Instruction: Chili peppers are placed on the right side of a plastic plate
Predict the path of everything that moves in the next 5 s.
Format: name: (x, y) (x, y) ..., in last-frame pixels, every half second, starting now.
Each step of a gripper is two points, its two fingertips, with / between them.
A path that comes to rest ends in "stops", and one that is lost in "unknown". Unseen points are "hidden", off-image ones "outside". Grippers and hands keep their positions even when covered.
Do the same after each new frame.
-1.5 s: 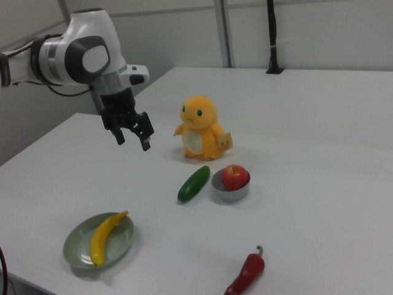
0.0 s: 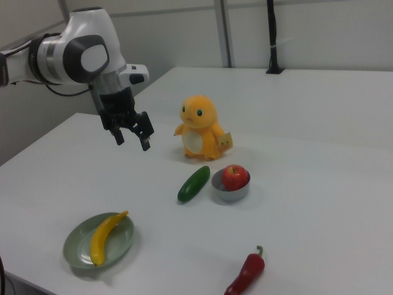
red chili pepper: (245, 275) (245, 275) (245, 275) (245, 275) (246, 277) (237, 273) (204, 256) (172, 238) (159, 241) (147, 246) (139, 250)
gripper: (147, 149)/(123, 144) (158, 163)/(135, 156) (210, 195)/(183, 186) (252, 250)/(222, 240) (272, 281)/(239, 272) (262, 287)/(245, 282) (240, 268)/(225, 265) (184, 242)/(171, 238) (154, 243)/(142, 240) (150, 248)/(137, 244) (162, 235)/(135, 228)

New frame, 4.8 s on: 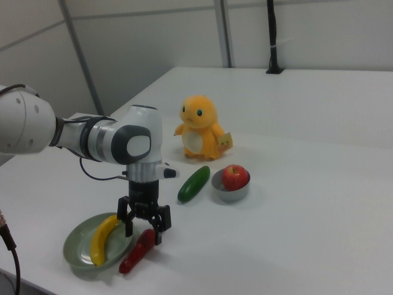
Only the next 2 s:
gripper: (158, 244)/(131, 237) (171, 195)/(147, 188) (166, 157)/(144, 147) (163, 161)/(142, 151) (163, 163)/(142, 154)

